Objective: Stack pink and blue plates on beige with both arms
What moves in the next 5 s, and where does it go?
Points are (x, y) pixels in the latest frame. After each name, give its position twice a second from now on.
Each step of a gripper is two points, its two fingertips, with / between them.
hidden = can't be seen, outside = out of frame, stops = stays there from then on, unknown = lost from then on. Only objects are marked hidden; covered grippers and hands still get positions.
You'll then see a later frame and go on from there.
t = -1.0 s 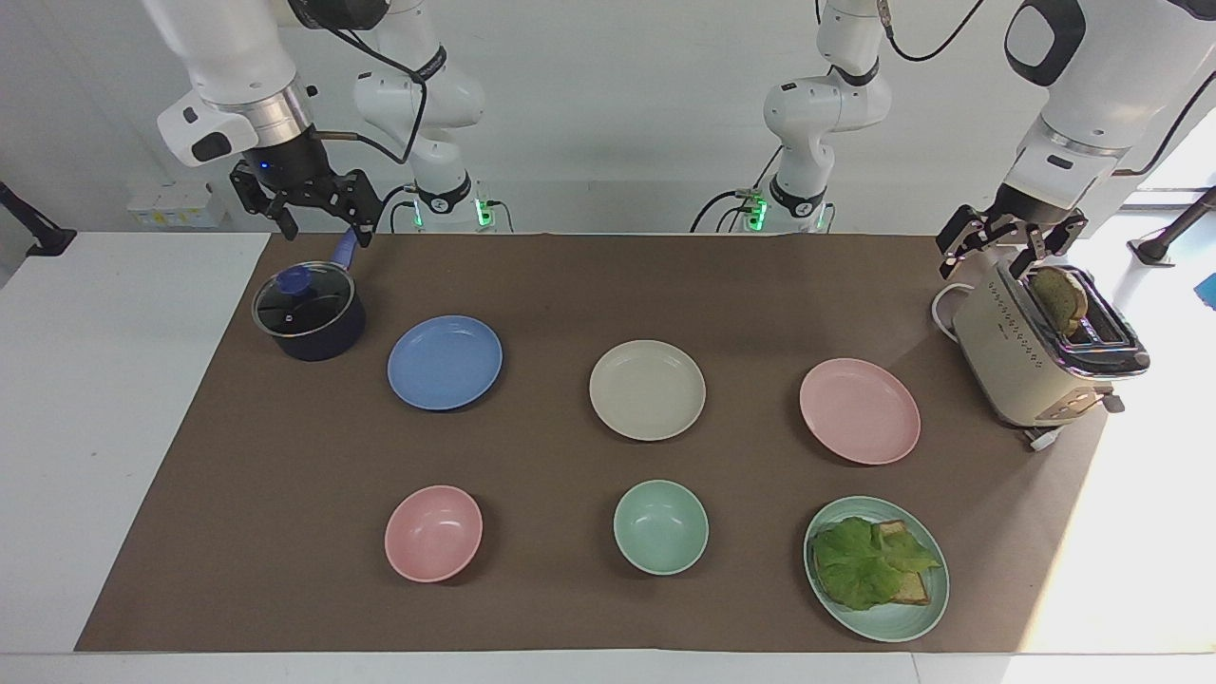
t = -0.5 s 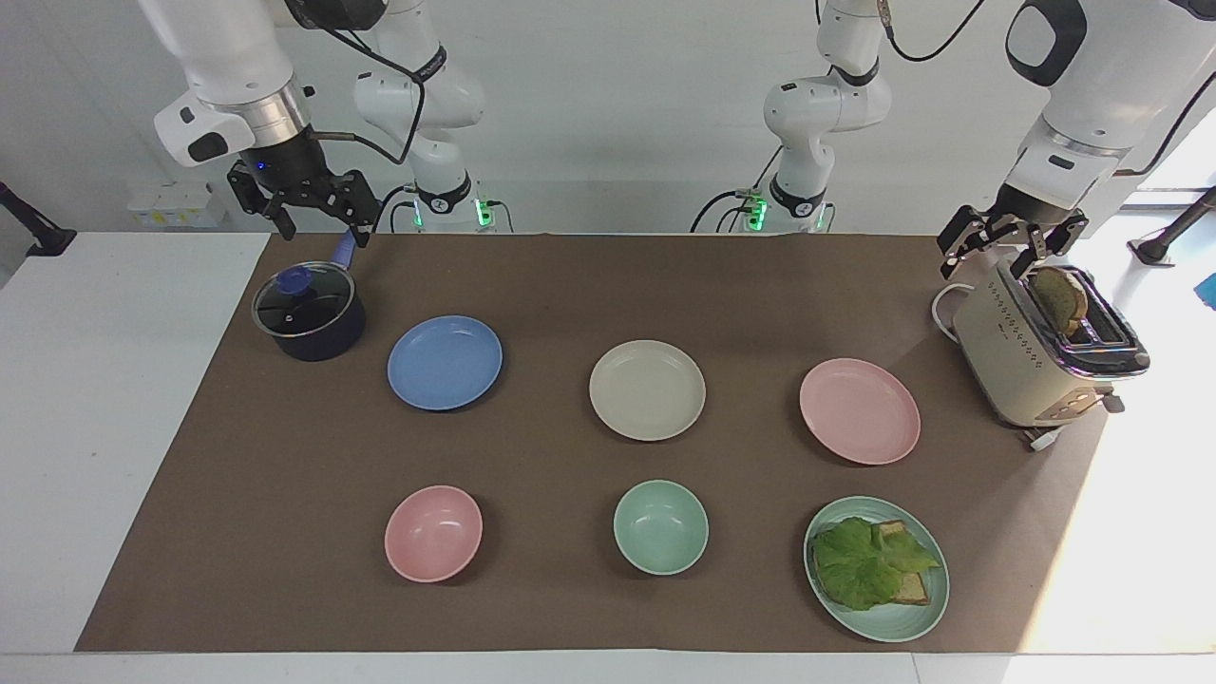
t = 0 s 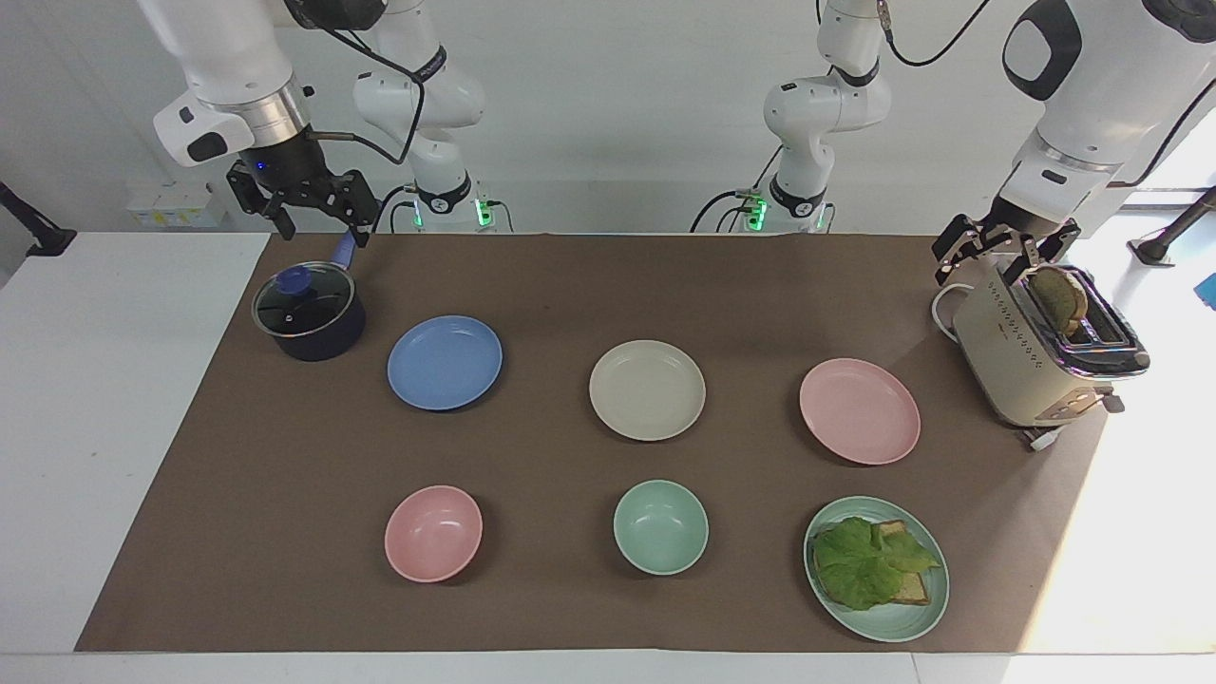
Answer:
pink plate: (859, 410) (859, 410) (859, 410) (859, 410) (859, 410) (859, 410) (835, 388) (740, 367) (669, 366) (646, 379) (646, 386)
robot's left gripper: (945, 280)/(1009, 278) (938, 290)/(1000, 288) (928, 319)/(987, 317) (895, 379)/(946, 376) (877, 385)/(921, 376) (880, 382)/(905, 376) (887, 370)/(889, 369) (823, 344)/(825, 344) (699, 353)/(702, 352) (697, 364)/(724, 356) (835, 370)/(889, 364)
robot's right gripper: (292, 234)/(361, 241) (292, 234)/(361, 241) (292, 234)/(361, 241) (292, 234)/(361, 241) (288, 234)/(357, 242) (288, 234)/(356, 242) (288, 234)/(356, 242) (288, 234)/(356, 242) (287, 235)/(356, 242) (286, 256)/(354, 264) (334, 330)/(393, 336)

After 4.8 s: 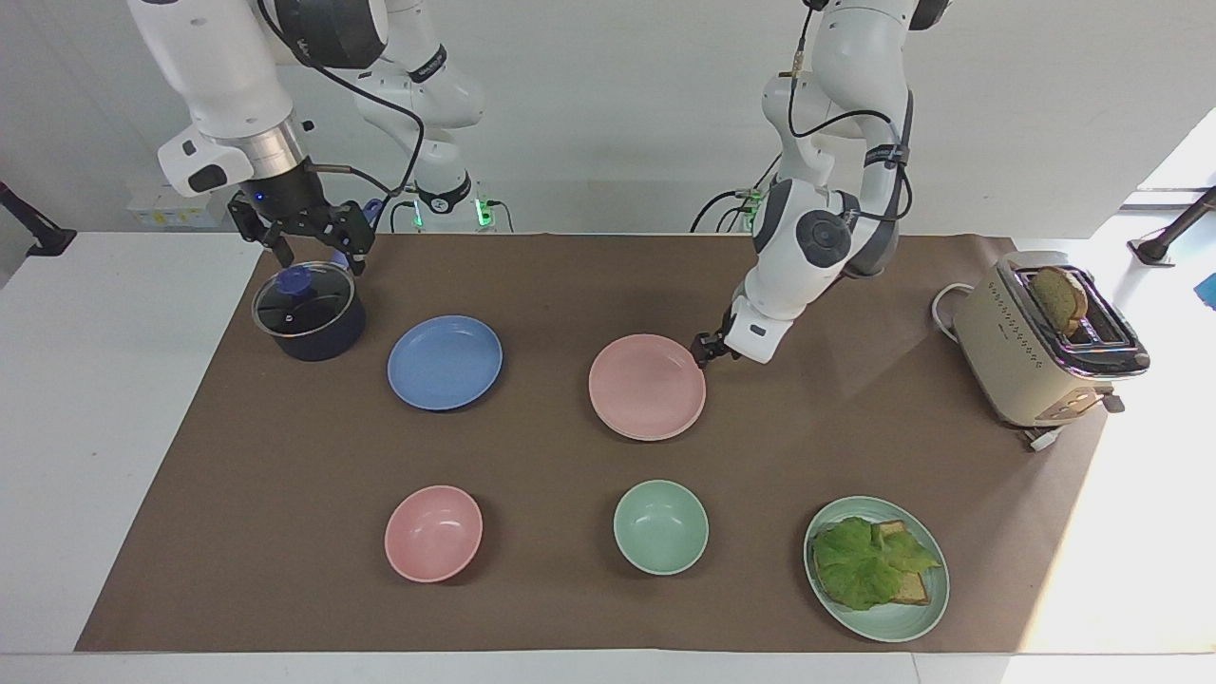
blue plate: (445, 363) (445, 363) (445, 363) (445, 363) (451, 362) (489, 358) (584, 357) (632, 369) (646, 378) stops
robot's left gripper: (774, 376)/(824, 365) (893, 324)/(955, 324) (911, 291)/(976, 293) stops
robot's right gripper: (310, 298)/(373, 304) (357, 353)/(408, 354) (365, 360)/(409, 357) (375, 367)/(413, 363) (399, 371)/(405, 370) (420, 361)/(421, 360) (527, 352)/(529, 352) (574, 365)/(576, 365) (588, 373)/(590, 373) (569, 375)/(600, 374) (442, 339)/(495, 343)

